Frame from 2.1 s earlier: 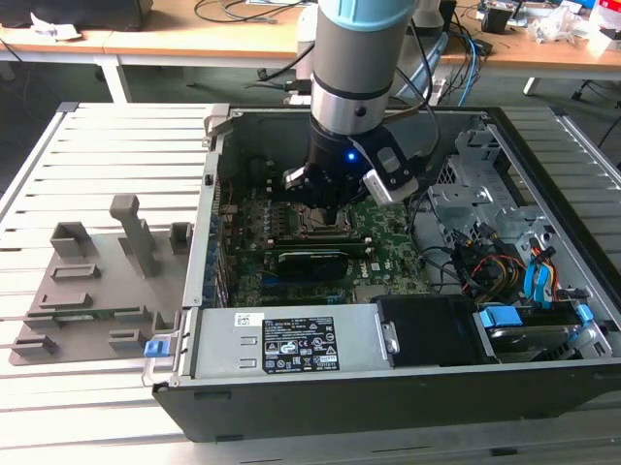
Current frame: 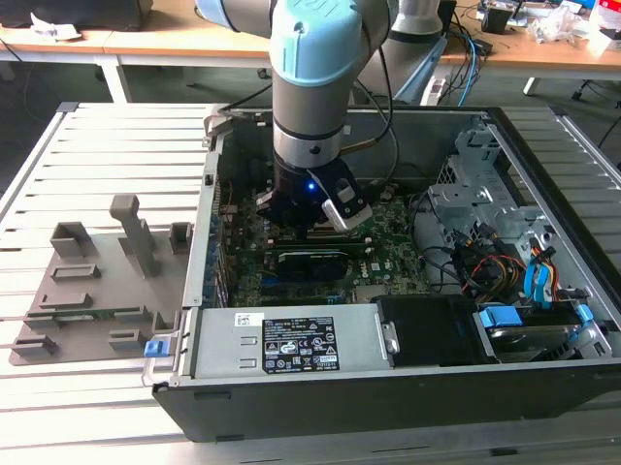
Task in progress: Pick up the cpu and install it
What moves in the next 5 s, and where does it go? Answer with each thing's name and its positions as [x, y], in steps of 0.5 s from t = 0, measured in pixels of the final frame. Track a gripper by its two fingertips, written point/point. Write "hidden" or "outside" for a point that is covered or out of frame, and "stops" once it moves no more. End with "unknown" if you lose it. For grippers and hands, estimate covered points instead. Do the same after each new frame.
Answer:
gripper: [304, 240]/[303, 240] [300, 242]/[299, 242] [299, 241]/[299, 241] [299, 238]/[298, 238] [299, 238]/[299, 238] [302, 236]/[302, 236] [317, 230]/[317, 230] [329, 225]/[329, 225] [340, 214]/[340, 214] [341, 214]/[341, 214] [344, 198]/[344, 198]

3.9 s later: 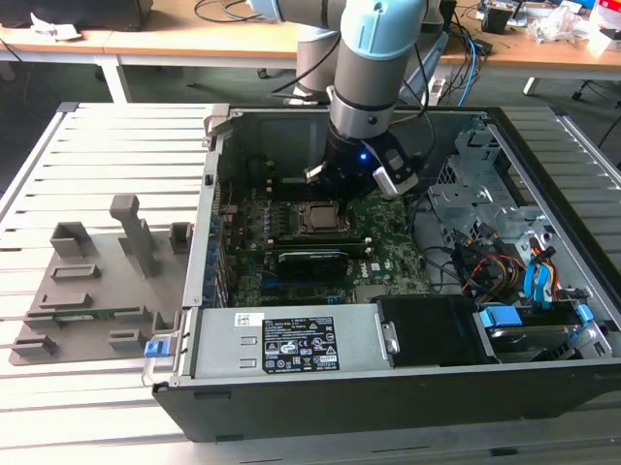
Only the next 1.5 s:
gripper: [339, 216]/[339, 216] [341, 215]/[341, 215] [344, 200]/[343, 200] [345, 192]/[345, 192]

